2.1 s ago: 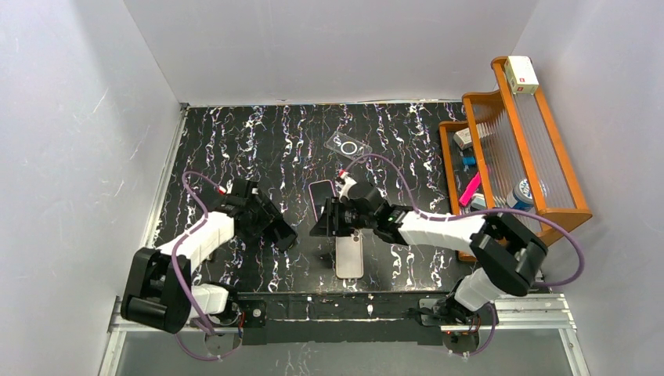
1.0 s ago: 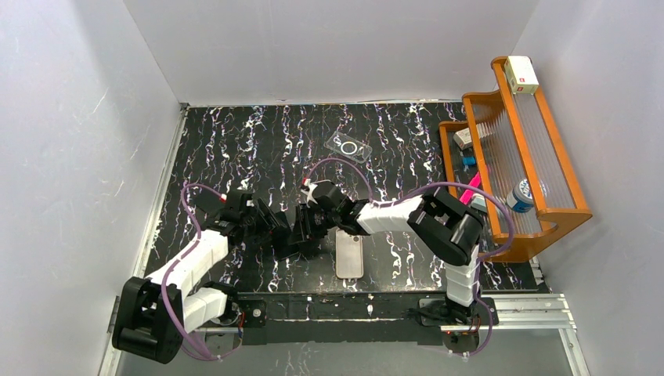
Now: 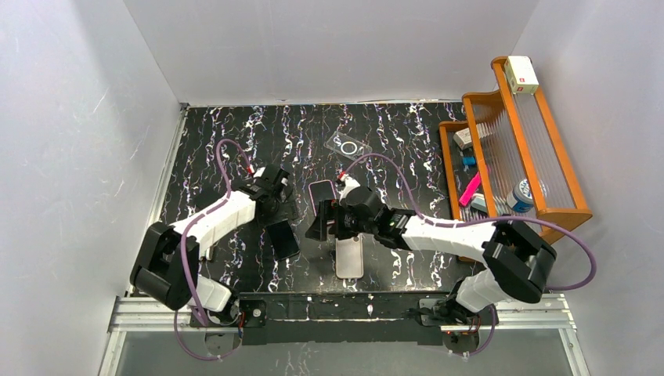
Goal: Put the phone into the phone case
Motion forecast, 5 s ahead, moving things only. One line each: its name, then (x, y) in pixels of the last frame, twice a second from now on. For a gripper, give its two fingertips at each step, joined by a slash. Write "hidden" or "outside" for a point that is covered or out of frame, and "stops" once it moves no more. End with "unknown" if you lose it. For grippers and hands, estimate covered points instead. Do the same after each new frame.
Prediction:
black phone: (281, 237) (281, 237) (282, 239) (291, 246) (297, 249) (307, 248) (333, 245) (350, 249) stops
robot's left gripper: (261, 226)/(290, 217) (263, 231)/(291, 223) (266, 231)/(288, 225) (276, 239)/(296, 230) (282, 241)/(302, 230) (287, 229)/(312, 217) (301, 223)/(320, 215) (317, 240)/(331, 233) (327, 250)/(340, 245) (333, 255)/(344, 252) (334, 257)/(343, 254)
robot's right gripper: (307, 234)/(328, 231) (311, 233)/(332, 230) (309, 237)/(329, 235) (304, 247)/(315, 246) (303, 248)/(305, 248) (311, 246)/(311, 246) (346, 246)/(346, 246) (360, 257)/(360, 257) (356, 257)/(356, 257) (351, 257)/(351, 257) (352, 259)/(359, 261)

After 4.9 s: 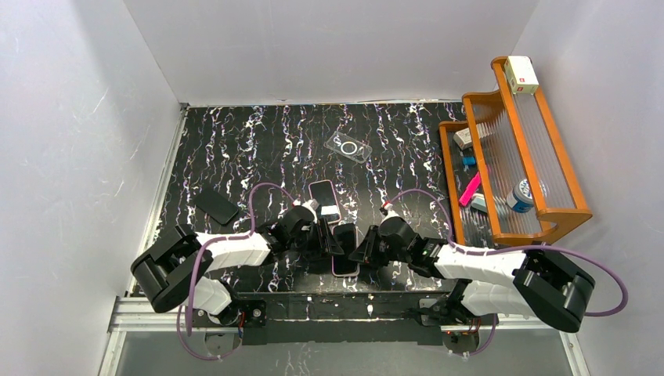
robot's left gripper: (333, 255)/(343, 252) (331, 252)/(342, 249) (331, 249)/(343, 247) (335, 251)/(344, 249) (331, 255)/(337, 254) (333, 255)/(337, 254) (335, 256)/(337, 255) (334, 256)/(337, 255) (333, 257)/(337, 256) (333, 257)/(339, 255) (323, 237)/(346, 233)
robot's right gripper: (350, 257)/(353, 258) (362, 259)/(370, 260) (363, 251)/(366, 251) (359, 251)/(359, 251) (353, 242)/(364, 244) (348, 243)/(364, 248) (346, 241)/(359, 247) (344, 237)/(352, 243) (341, 242)/(348, 246) (350, 249)/(350, 249) (351, 246)/(351, 246)

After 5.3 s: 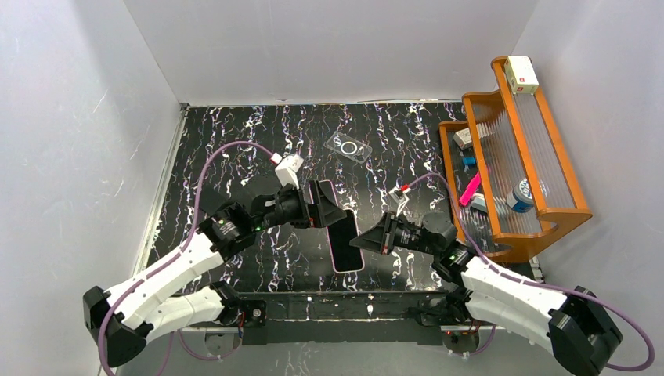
black phone: (344, 241) (347, 236) (347, 237) (346, 235) (344, 236) (343, 244) (342, 251) (341, 254) (335, 250) (307, 218) (300, 207)
pale pink phone case: (344, 241) (347, 237) (347, 237) (346, 235) (344, 236) (343, 244) (342, 251) (341, 254) (335, 250) (307, 218) (300, 207)
robot's left gripper: (324, 213)/(346, 213) (333, 222)/(346, 221) (348, 223)/(349, 223) (347, 224)/(348, 223) (342, 225)/(344, 225) (344, 231)/(346, 232) (346, 243)/(347, 244) (343, 244)/(345, 245) (338, 240)/(340, 241) (304, 208)/(307, 208) (293, 193)/(295, 192)
robot's right gripper: (351, 241)/(351, 241) (353, 237)/(353, 237) (352, 235)/(352, 234) (351, 251)/(351, 249) (350, 254)/(350, 254) (351, 249)/(352, 248) (349, 236)/(351, 232) (350, 234)/(350, 234) (348, 233)/(355, 230) (349, 232)/(360, 231) (349, 235)/(361, 233)

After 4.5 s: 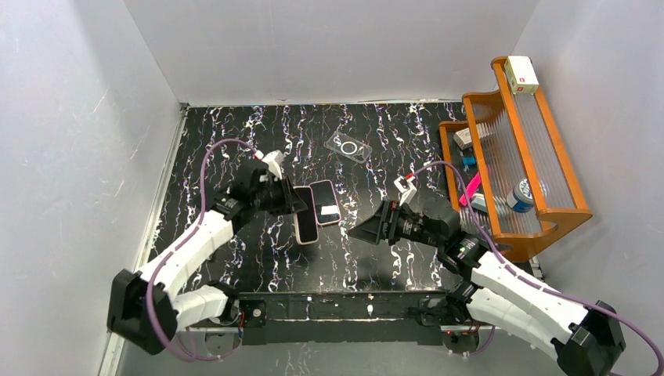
black phone: (305, 215) (300, 206) (295, 202) stops
pale pink phone case: (305, 215) (300, 206) (295, 202) stops
clear phone case: (349, 148) (349, 148) (349, 148) (349, 148) (349, 148) (349, 148) (348, 147) (348, 147) (349, 147) (358, 165) (368, 200)
robot's left gripper: (303, 206)/(306, 206) (293, 194)/(295, 192) (284, 199)/(292, 195) (265, 197)/(287, 189) (259, 212)/(285, 204) (262, 214)/(288, 207) (262, 214)/(288, 207) (261, 213)/(287, 206) (260, 213)/(286, 206) (258, 212)/(285, 205) (254, 214)/(281, 207)
robot's right gripper: (348, 231)/(360, 230) (350, 235)/(361, 233) (351, 236)/(365, 234) (354, 228)/(374, 228) (352, 200)/(374, 197) (355, 170)/(366, 168) (348, 149)/(356, 147) (347, 157)/(355, 153) (347, 157)/(349, 156) (355, 168)/(355, 168) (360, 206)/(360, 206)

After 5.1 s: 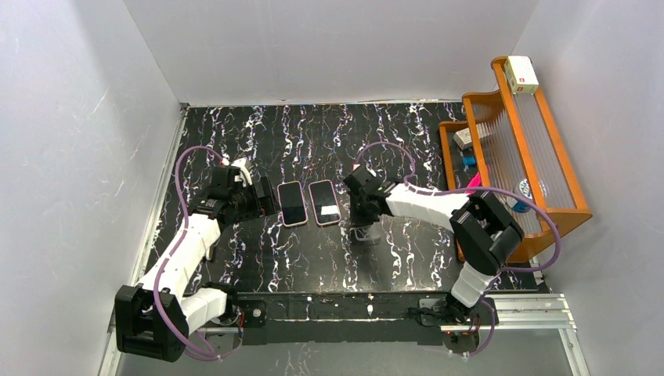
clear phone case: (365, 220) (374, 232) stops
dark phone: (217, 206) (217, 206) (217, 206) (217, 206) (217, 206) (217, 206) (217, 206) (217, 206) (220, 208) (241, 205) (263, 206)
robot's left gripper: (252, 215)/(279, 208) (244, 216)/(272, 208) (229, 209)/(259, 198) (216, 210)/(241, 192) (201, 213)/(222, 192) (205, 215)/(226, 196) (204, 215)/(222, 196) (206, 213)/(221, 198) (211, 213)/(228, 200) (231, 207)/(251, 197) (254, 207)/(275, 198)
robot's right gripper: (355, 225)/(355, 225) (364, 236)/(364, 236) (345, 230)/(369, 231) (340, 230)/(362, 227) (345, 238)/(366, 234) (344, 237)/(365, 233) (344, 237)/(365, 232) (344, 237)/(365, 232) (350, 229)/(374, 228) (359, 225)/(385, 224) (367, 219)/(388, 219)

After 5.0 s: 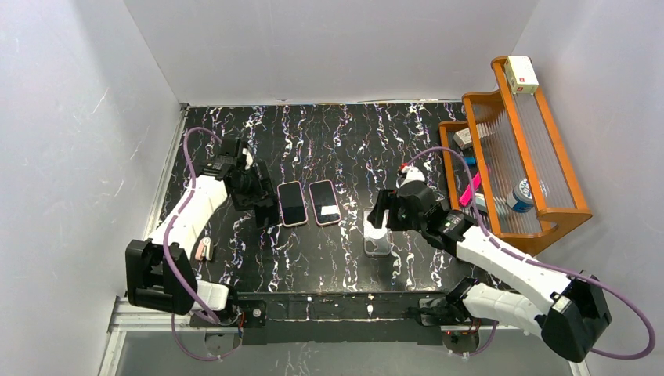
dark phone: (265, 206) (309, 213) (349, 223) (366, 227) (373, 228) (377, 228) (374, 229) stops
robot's left gripper: (257, 207)/(277, 199) (301, 211)/(322, 206) (338, 221)/(359, 220) (361, 222)/(382, 222) (369, 227)/(389, 224) (367, 227)/(387, 224) (365, 224)/(386, 221) (361, 227)/(385, 224) (357, 226)/(381, 223) (349, 220)/(368, 219) (350, 231)/(368, 231)
robot's right gripper: (369, 217)/(389, 218) (389, 221)/(398, 222) (385, 232)/(390, 233) (387, 224)/(394, 226) (401, 219)/(407, 222) (405, 222)/(411, 226) (405, 223)/(412, 227) (403, 224)/(411, 228) (399, 228)/(407, 231) (386, 228)/(394, 231) (383, 229)/(390, 231)

